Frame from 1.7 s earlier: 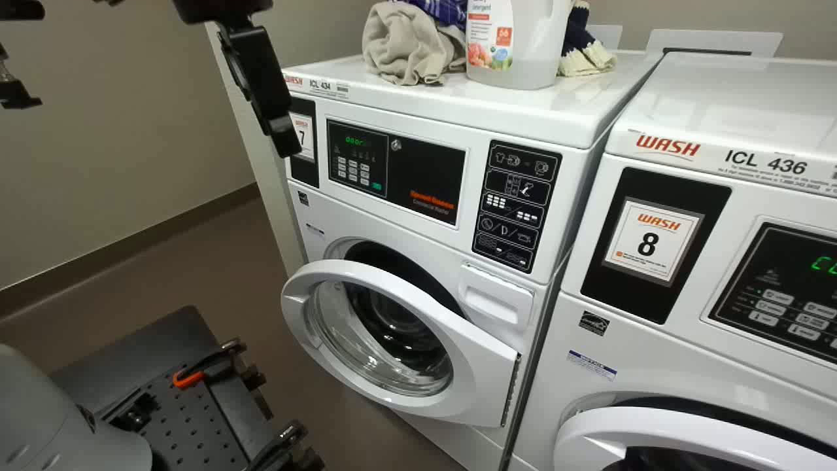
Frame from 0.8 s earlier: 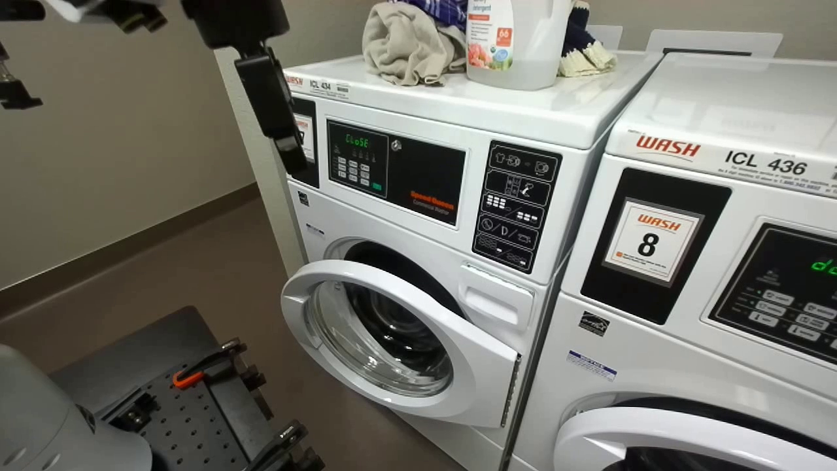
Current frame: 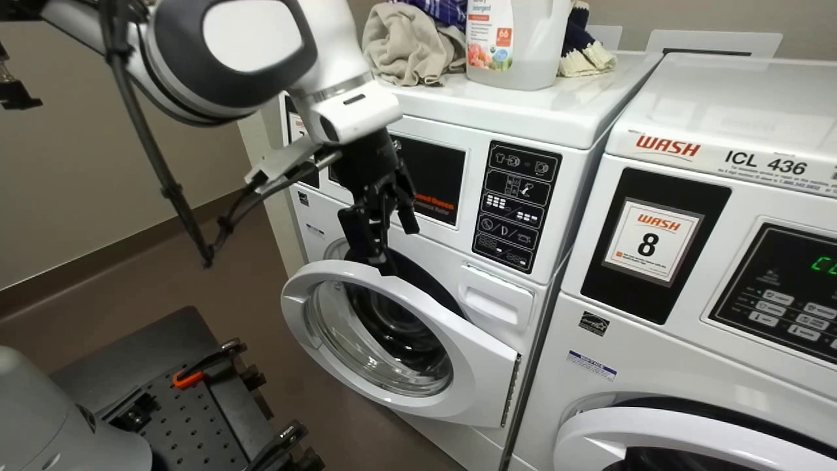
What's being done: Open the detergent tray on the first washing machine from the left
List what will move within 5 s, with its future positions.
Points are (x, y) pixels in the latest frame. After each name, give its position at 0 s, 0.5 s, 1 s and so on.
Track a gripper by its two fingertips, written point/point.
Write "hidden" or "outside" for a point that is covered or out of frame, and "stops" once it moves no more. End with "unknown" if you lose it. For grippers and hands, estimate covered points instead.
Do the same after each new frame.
gripper: (392, 269)/(412, 231) (422, 303)/(450, 265) (457, 316)/(485, 281) (462, 317)/(488, 283) (463, 317)/(493, 283) (476, 307)/(505, 270) (464, 311)/(492, 273) (461, 317)/(486, 276) (459, 313)/(481, 272) stops

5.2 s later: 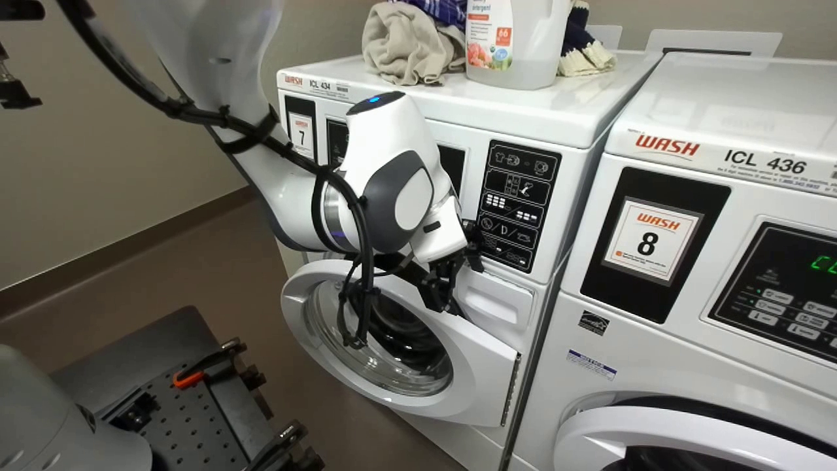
gripper: (455, 310)/(477, 271) (456, 312)/(479, 272) (459, 317)/(482, 277) (455, 351)/(482, 311) (462, 337)/(487, 295) (459, 335)/(483, 287) (471, 333)/(496, 279) (475, 324)/(497, 271) (483, 314)/(500, 264) (476, 318)/(491, 272) (466, 316)/(483, 272)

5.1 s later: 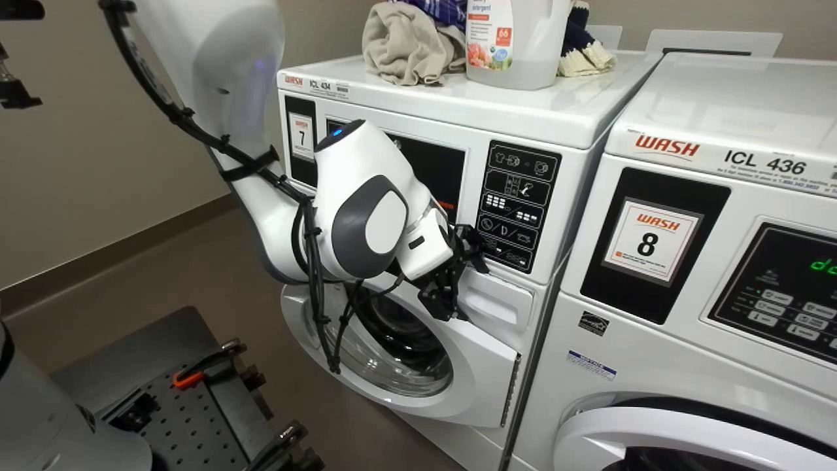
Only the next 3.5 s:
white detergent tray: (494, 298) (494, 298) (491, 305) (488, 311) stops
gripper: (465, 315)/(483, 272) (462, 313)/(482, 270) (459, 329)/(481, 286) (456, 348)/(481, 305) (445, 356)/(475, 315) (440, 356)/(474, 318) (440, 335)/(476, 299) (439, 300)/(476, 265)

